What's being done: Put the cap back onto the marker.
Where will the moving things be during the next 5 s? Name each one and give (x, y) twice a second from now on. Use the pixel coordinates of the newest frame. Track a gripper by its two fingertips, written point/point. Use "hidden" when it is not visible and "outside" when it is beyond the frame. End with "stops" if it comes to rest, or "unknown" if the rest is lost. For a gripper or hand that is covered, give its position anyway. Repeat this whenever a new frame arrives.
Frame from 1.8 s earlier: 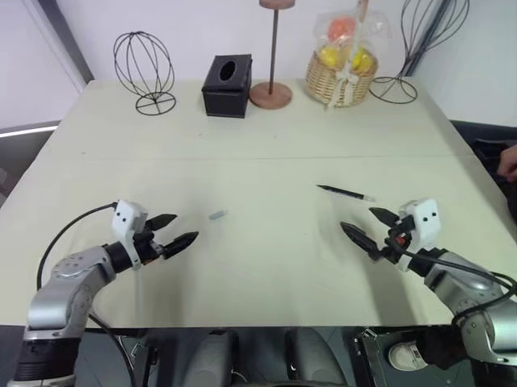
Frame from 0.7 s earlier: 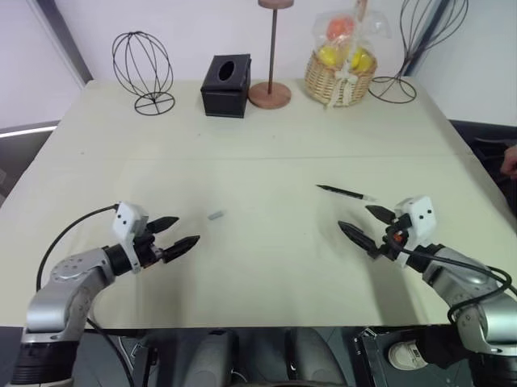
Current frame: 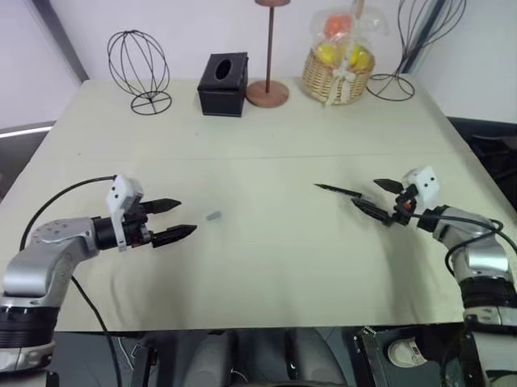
black marker: (345, 193) (345, 193) (345, 193) (342, 192) (337, 194) (330, 199) (322, 205) (331, 206) (337, 205) stops
left gripper: (182, 202)/(197, 227) (179, 214)/(196, 239) (178, 219)/(196, 242) (177, 218)/(197, 241) (183, 213)/(203, 236) (196, 204)/(214, 226) (208, 195)/(225, 216) (209, 197)/(225, 220) (209, 202)/(219, 219) (211, 207)/(216, 214) (212, 208)/(215, 213)
right gripper: (372, 181)/(351, 198) (351, 176)/(333, 196) (340, 178)/(325, 198) (334, 182)/(326, 193) (328, 186)/(325, 191) (319, 190)/(316, 196) (310, 195)/(307, 201) (319, 196)/(316, 203) (325, 195)/(322, 202) stops

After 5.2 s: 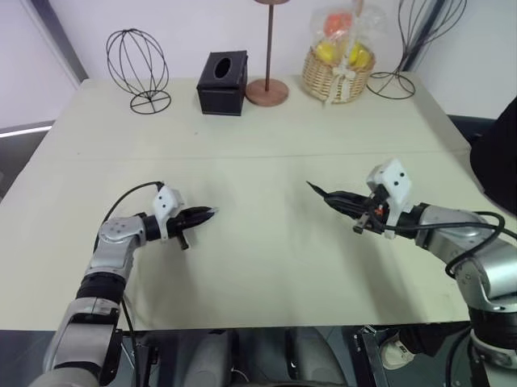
black marker: (339, 203) (320, 202) (314, 202) (308, 203) (305, 203) (303, 204) (301, 206) (301, 212) (301, 217) (301, 219) (306, 224)
translucent marker cap: (211, 210) (238, 183) (245, 187) (252, 192) (256, 193) (258, 194) (263, 198) (265, 204) (267, 211) (269, 214) (275, 219)
left gripper: (212, 208)/(215, 213) (240, 179)/(242, 186) (247, 183)/(248, 191) (253, 188)/(254, 195) (257, 189)/(258, 197) (259, 190)/(260, 198) (263, 193)/(264, 202) (266, 201)/(266, 209) (269, 208)/(268, 215) (270, 210)/(269, 218) (270, 211)/(268, 222)
right gripper: (327, 193)/(324, 200) (307, 195)/(305, 202) (301, 195)/(299, 203) (296, 196)/(293, 203) (293, 196)/(290, 203) (291, 197)/(288, 204) (288, 200)/(285, 207) (288, 205)/(286, 213) (288, 211)/(287, 218) (289, 213)/(288, 220) (295, 219)/(293, 226)

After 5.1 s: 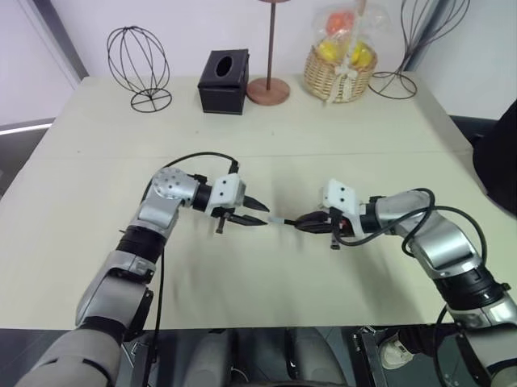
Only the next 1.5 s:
black marker: (307, 225) (336, 222) (372, 215) (387, 213)
translucent marker cap: (276, 220) (310, 211) (351, 199) (368, 193)
left gripper: (270, 211)/(268, 223) (251, 197)/(253, 206) (227, 180)/(234, 186) (210, 171)/(220, 175)
right gripper: (296, 220)/(294, 227) (327, 216)/(324, 221) (365, 209)/(360, 213) (380, 206)/(376, 210)

